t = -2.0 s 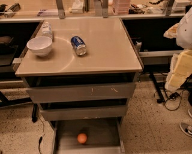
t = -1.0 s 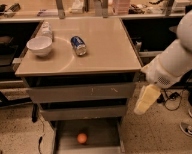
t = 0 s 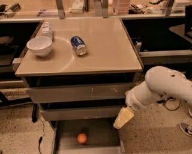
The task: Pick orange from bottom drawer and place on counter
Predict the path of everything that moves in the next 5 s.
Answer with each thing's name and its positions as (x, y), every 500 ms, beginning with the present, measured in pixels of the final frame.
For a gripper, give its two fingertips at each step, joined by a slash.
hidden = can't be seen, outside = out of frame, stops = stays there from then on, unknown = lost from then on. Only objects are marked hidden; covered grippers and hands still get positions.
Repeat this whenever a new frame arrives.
robot gripper with yellow fingers: (116, 127)/(126, 93) (116, 128)/(125, 96) (114, 133)/(124, 103) (111, 131)/(123, 105) (110, 131)/(124, 106) (109, 133)/(122, 109) (106, 138)/(118, 115) (104, 144)/(115, 123) (99, 146)/(109, 125) (94, 149)/(102, 128) (92, 149)/(101, 128)

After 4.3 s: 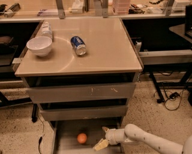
robot gripper with yellow fingers: (94, 149)/(103, 128) (92, 149)/(101, 128) (90, 150)/(100, 128) (89, 150)/(99, 129) (86, 150)/(96, 128) (82, 149)/(93, 128) (81, 150)/(92, 129) (80, 151)/(91, 129) (78, 148)/(91, 128) (78, 146)/(90, 129) (78, 140)/(86, 131)

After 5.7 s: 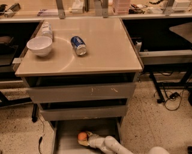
orange: (83, 137) (84, 135) (87, 133) (89, 131) (92, 128) (93, 125) (95, 123) (98, 121) (100, 118) (102, 117) (103, 114)
robot gripper with yellow fingers: (78, 141)/(86, 131) (79, 139)/(87, 130) (81, 137)/(90, 128) (84, 135)/(93, 126) (86, 131)/(96, 122) (87, 129)/(97, 119) (89, 127)/(99, 118) (92, 125)/(102, 116) (94, 123)/(105, 113) (95, 122)/(106, 112) (96, 119)/(108, 108)

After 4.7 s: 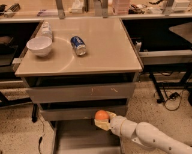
orange: (102, 117) (104, 113) (106, 109) (108, 104) (111, 99) (114, 95) (116, 89) (119, 81) (122, 70) (126, 60) (126, 55)
robot gripper with yellow fingers: (95, 122)/(106, 111) (96, 118)/(108, 107) (98, 114)/(111, 102) (99, 110)/(113, 97) (102, 105)/(116, 92) (104, 101)/(120, 87) (106, 95)/(122, 81) (108, 87)/(125, 73) (113, 76)/(129, 63) (116, 66)/(133, 54) (117, 61)/(133, 49)

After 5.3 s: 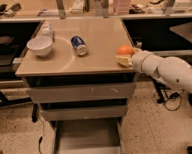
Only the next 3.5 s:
orange: (125, 53) (121, 49) (115, 45) (111, 43) (110, 43) (110, 43) (109, 43) (112, 42)
robot gripper with yellow fingers: (116, 58)/(132, 48) (112, 54)/(127, 44) (107, 50)/(121, 41) (104, 48)/(118, 39) (102, 48)/(116, 39) (102, 48)/(116, 39) (101, 50)/(117, 40) (96, 54)/(123, 38)

